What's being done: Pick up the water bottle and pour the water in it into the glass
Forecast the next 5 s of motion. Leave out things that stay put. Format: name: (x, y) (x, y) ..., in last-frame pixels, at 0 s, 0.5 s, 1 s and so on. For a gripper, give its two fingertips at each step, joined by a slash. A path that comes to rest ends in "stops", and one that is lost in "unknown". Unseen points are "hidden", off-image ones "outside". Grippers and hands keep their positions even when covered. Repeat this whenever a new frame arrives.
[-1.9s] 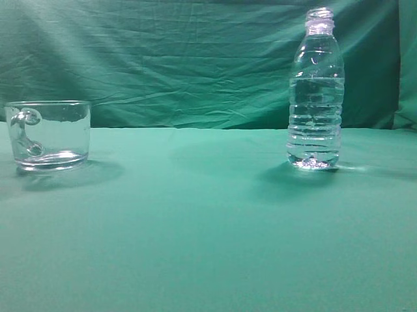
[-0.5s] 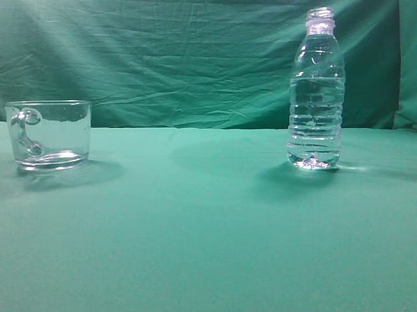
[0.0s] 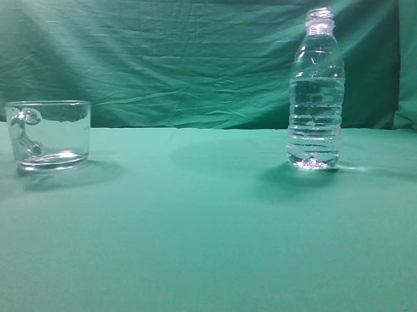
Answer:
clear plastic water bottle: (317, 91) (317, 91) (317, 91) (317, 91) (317, 91) (317, 92) (307, 89) (250, 62) (193, 35) (151, 46) (123, 67)
robot's right gripper: outside outside (375, 3)/(414, 9) (319, 69)/(365, 72) (290, 99)/(332, 100) (292, 99)/(315, 100) (283, 87)/(303, 87) (247, 10)/(264, 6) (170, 21)/(185, 13) (128, 63)/(140, 51) (107, 88)/(114, 72)

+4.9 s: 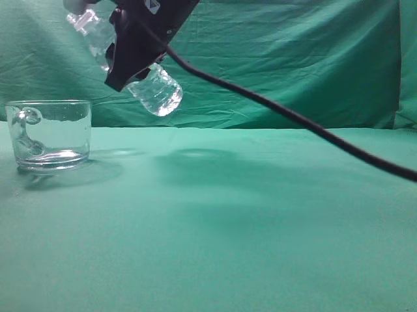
clear plastic water bottle: (126, 64) (113, 74) (111, 81) (117, 83) (121, 83) (124, 82) (125, 78) (145, 44) (214, 0) (332, 0) (350, 34)
robot's right gripper: (114, 83)/(123, 68) (105, 98)/(107, 80) (110, 104)/(106, 85) (120, 105)/(114, 85) (122, 104)/(115, 85) (127, 103)/(121, 84) (120, 103)/(122, 85) (122, 11)/(142, 8) outside (312, 1)/(329, 10) (325, 51)/(340, 55)

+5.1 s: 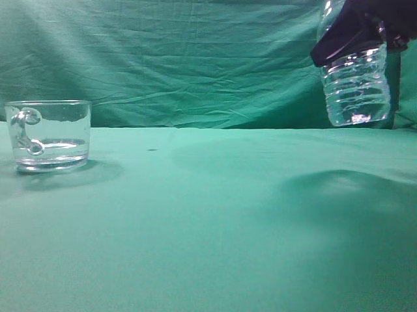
clear plastic water bottle: (350, 40) (322, 86) (317, 84) (317, 88) (318, 92) stops
robot's right gripper: (317, 58)/(331, 62) (291, 94)/(303, 96) (289, 92)/(300, 93) (284, 87)/(302, 91) (289, 31)/(311, 38) outside outside stops

